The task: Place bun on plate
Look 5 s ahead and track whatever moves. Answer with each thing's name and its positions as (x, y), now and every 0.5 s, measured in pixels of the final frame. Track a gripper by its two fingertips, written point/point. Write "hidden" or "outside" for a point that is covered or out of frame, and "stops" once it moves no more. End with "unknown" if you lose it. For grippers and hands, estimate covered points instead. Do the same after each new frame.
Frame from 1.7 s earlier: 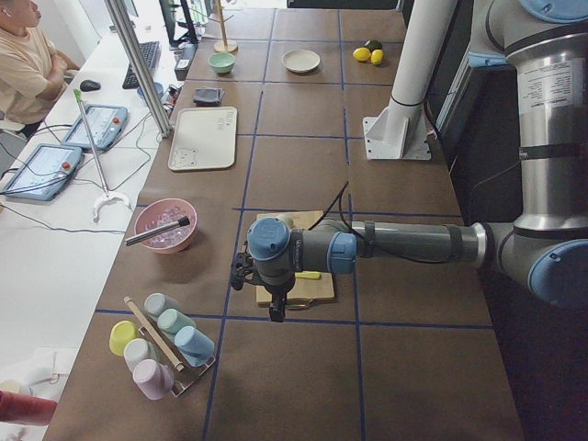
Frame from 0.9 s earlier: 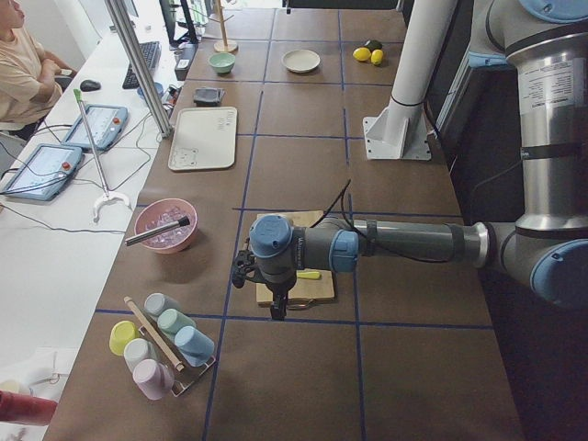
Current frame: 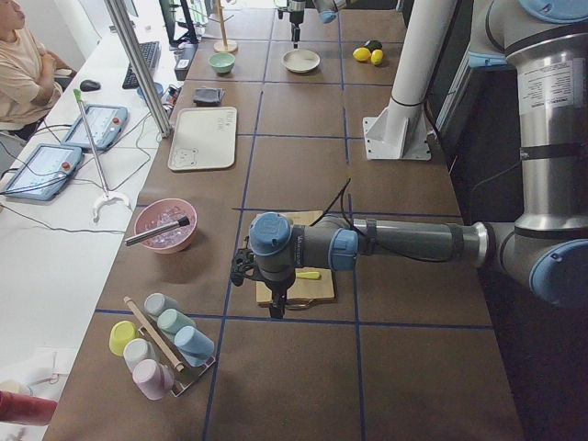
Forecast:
cream round plate: (300, 61) (300, 61) (300, 61) (290, 70) (280, 79) (278, 96) (287, 124) (290, 132) stops
robot's right gripper: (295, 48)/(293, 41) (299, 52)/(297, 47) (298, 52)/(298, 52) (295, 53)/(295, 53) (276, 62)/(276, 62) (274, 91)/(274, 91) (286, 115)/(286, 115) (293, 121)/(293, 120) (282, 105)/(283, 98) (263, 61)/(262, 53) (263, 24)/(259, 15)

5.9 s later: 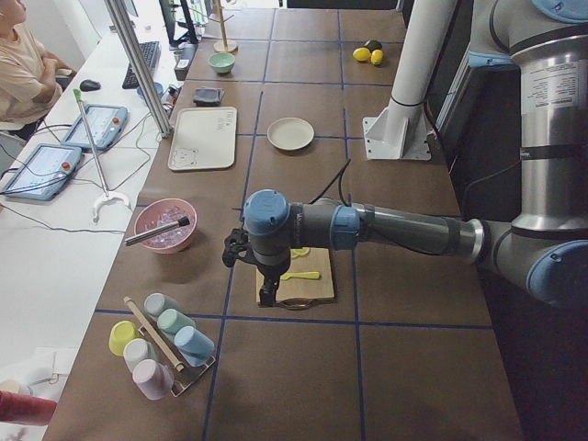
small white bun: hidden hidden hidden (284, 222) (284, 222) (284, 222) (281, 205) (279, 185) (280, 160) (290, 131) (293, 133)
robot's left gripper: (266, 296)/(276, 265) (244, 269)/(255, 240) (256, 241)/(266, 217) (275, 229)/(283, 209) (282, 233)/(290, 214) (280, 232)/(288, 214) (282, 227)/(285, 221) (278, 210)/(279, 205) (277, 165)/(278, 161) (289, 135)/(289, 131) (294, 138)/(294, 133)

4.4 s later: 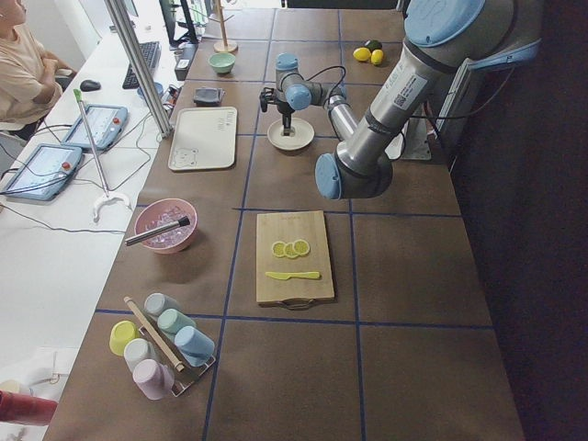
robot's left gripper: (287, 136)/(287, 132) (294, 138)/(294, 133) (292, 141)/(292, 127) (278, 156)/(281, 140) (249, 206)/(259, 186) (244, 283)/(256, 255) (265, 324)/(272, 291) (269, 334)/(274, 300) stops

